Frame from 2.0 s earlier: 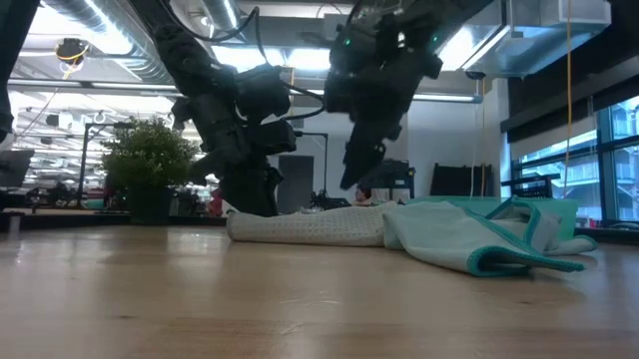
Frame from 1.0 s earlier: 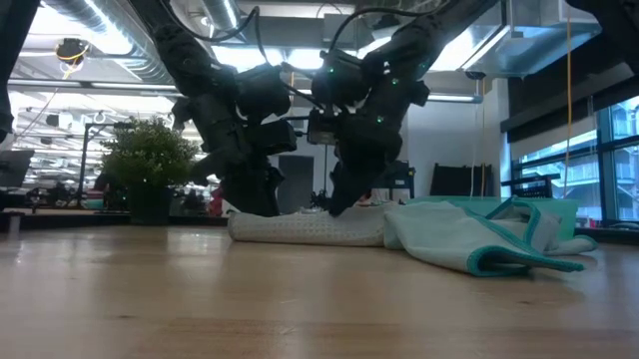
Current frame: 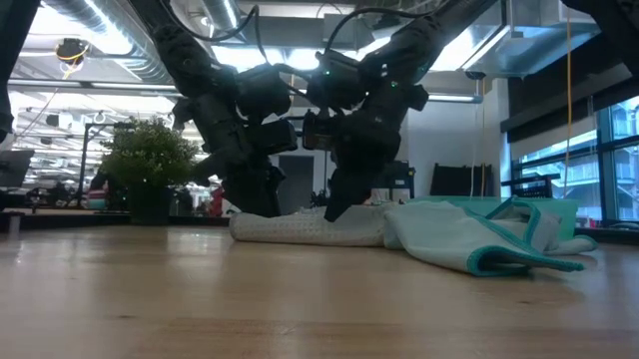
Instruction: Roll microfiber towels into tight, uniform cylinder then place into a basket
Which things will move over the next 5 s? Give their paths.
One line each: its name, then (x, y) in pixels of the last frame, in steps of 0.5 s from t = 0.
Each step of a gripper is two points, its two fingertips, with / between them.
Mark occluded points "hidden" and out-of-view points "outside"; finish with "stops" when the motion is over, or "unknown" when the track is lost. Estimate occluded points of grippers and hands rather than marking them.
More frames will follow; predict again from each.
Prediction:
white waffle towel: (323, 225) (323, 225) (323, 224) (326, 222) (327, 220) (327, 220) (327, 220) (332, 217) (340, 206) (351, 167) (413, 140)
robot's left gripper: (280, 229)/(276, 229) (281, 228)/(277, 229) (282, 228)/(278, 228) (283, 227)/(279, 228) (286, 226)/(282, 227) (286, 226)/(283, 227) (287, 226)/(284, 227) (289, 190)/(287, 188) (263, 114)/(262, 112) (242, 89)/(242, 87) (242, 89)/(242, 87)
robot's right gripper: (330, 219)/(326, 233) (322, 240)/(320, 244) (325, 251)/(324, 244) (325, 249)/(325, 246) (324, 245)/(324, 245) (323, 245)/(324, 245) (321, 243)/(321, 244) (321, 242)/(321, 243) (328, 219)/(328, 219) (344, 169)/(344, 170) (400, 145)/(400, 144)

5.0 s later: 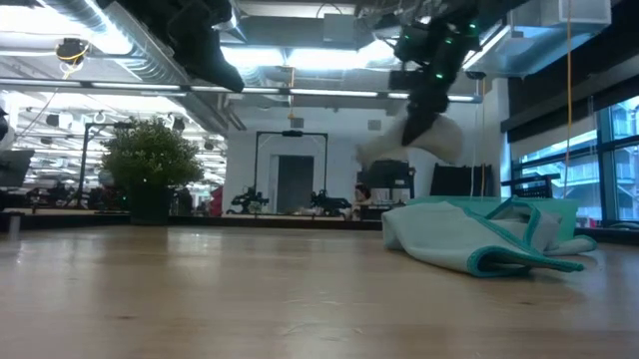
white waffle towel: (413, 140) (455, 163) (472, 178) (483, 191) (494, 204) (494, 209) (494, 214) (494, 217) stops
robot's right gripper: (400, 145)/(400, 144) (448, 174)/(448, 173) (459, 182)/(459, 182) (471, 199)/(470, 199) (487, 217)/(484, 218) (486, 216)/(483, 217) (486, 216)/(478, 217) (488, 215)/(478, 217) (490, 189)/(481, 193) (470, 149)/(453, 162) (492, 185)/(472, 202)

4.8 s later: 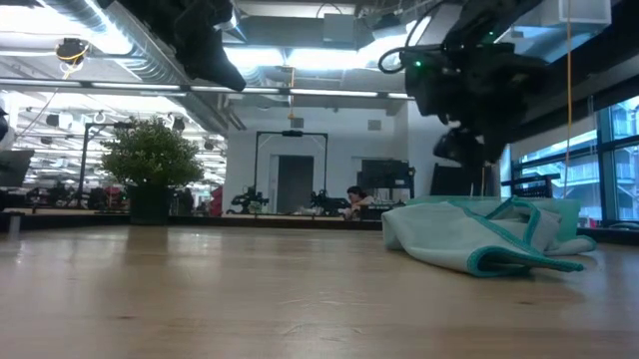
light blue towel with teal trim: (482, 237) (476, 234) (438, 222) (421, 223) (425, 228) stops
robot's left gripper: (244, 88)/(244, 85) (243, 89)/(243, 87) (243, 89)/(243, 87) (242, 90)/(243, 87) (241, 89)/(242, 86) (241, 89)/(242, 86) (241, 90)/(242, 87) (240, 90)/(241, 87) (231, 99)/(232, 96) (231, 99)/(231, 97) (226, 103)/(226, 101)
robot's right gripper: (489, 162)/(470, 180) (444, 198)/(426, 209) (368, 139)/(357, 147) (320, 127)/(316, 132) (366, 171)/(374, 180) (353, 224)/(363, 230) (349, 227)/(350, 227) (314, 186)/(315, 187) (390, 177)/(390, 177) (379, 166)/(377, 167) (399, 215)/(384, 221)

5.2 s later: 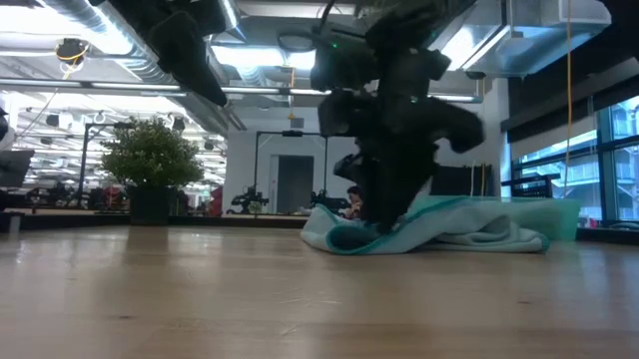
light blue towel with teal trim: (425, 228) (423, 228) (384, 215) (346, 217) (341, 227) stops
robot's left gripper: (225, 104)/(225, 102) (225, 104)/(224, 102) (224, 104)/(223, 101) (213, 109)/(211, 105) (206, 114)/(205, 110) (176, 143)/(178, 138) (166, 197)/(166, 194) (167, 203)/(167, 200) (171, 221)/(171, 219) (168, 234)/(169, 233) (190, 201)/(190, 201)
robot's right gripper: (387, 230)/(374, 233) (339, 219)/(338, 219) (273, 158)/(273, 158) (224, 141)/(224, 141) (219, 144)/(222, 147) (250, 114)/(256, 121) (247, 103)/(251, 112) (247, 103)/(252, 112) (248, 104)/(252, 113) (248, 104)/(252, 113) (268, 128)/(261, 132)

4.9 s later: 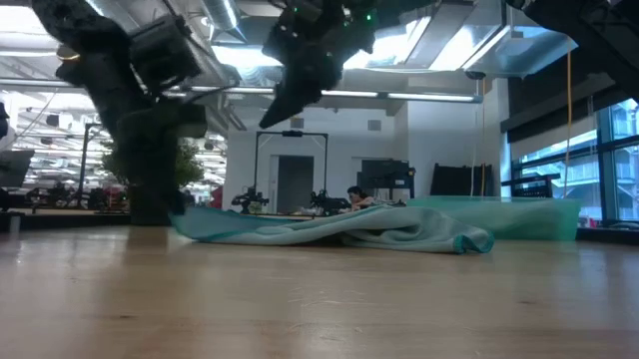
light blue towel with teal trim: (341, 228) (345, 223) (344, 219) (344, 218) (338, 212) (313, 207) (275, 210) (268, 210) stops
robot's left gripper: (181, 215)/(181, 215) (196, 163)/(196, 163) (214, 142)/(214, 142) (218, 137)/(218, 137) (229, 112)/(229, 112) (185, 111)/(185, 110) (146, 117)/(146, 117) (156, 116)/(156, 116) stops
robot's right gripper: (266, 120)/(262, 125) (261, 163)/(252, 161) (248, 167)/(240, 163) (242, 170)/(233, 165) (242, 166)/(232, 162) (246, 182)/(240, 176) (271, 193)/(275, 198) (252, 207)/(257, 210) (247, 191)/(255, 198) (242, 203)/(254, 209) (247, 219)/(257, 221)

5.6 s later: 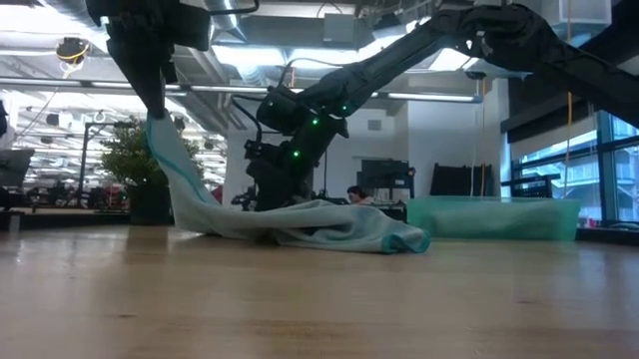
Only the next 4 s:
light blue towel with teal trim: (269, 211) (255, 187) (242, 162) (267, 139) (278, 132) (286, 135) (274, 137) (266, 155) (256, 186)
robot's left gripper: (160, 119)/(160, 119) (146, 122)/(146, 122) (133, 87)/(133, 87) (169, 37)/(169, 37) (212, 38)/(212, 38) (221, 30)/(221, 30) (196, 29)/(196, 29) (132, 60)/(132, 60) (111, 116)/(111, 116)
robot's right gripper: (254, 224)/(258, 224) (256, 185)/(257, 185) (281, 116)/(281, 116) (317, 53)/(317, 53) (333, 50)/(333, 50) (347, 45)/(347, 45) (359, 73)/(359, 73) (394, 107)/(394, 107) (375, 146)/(375, 146)

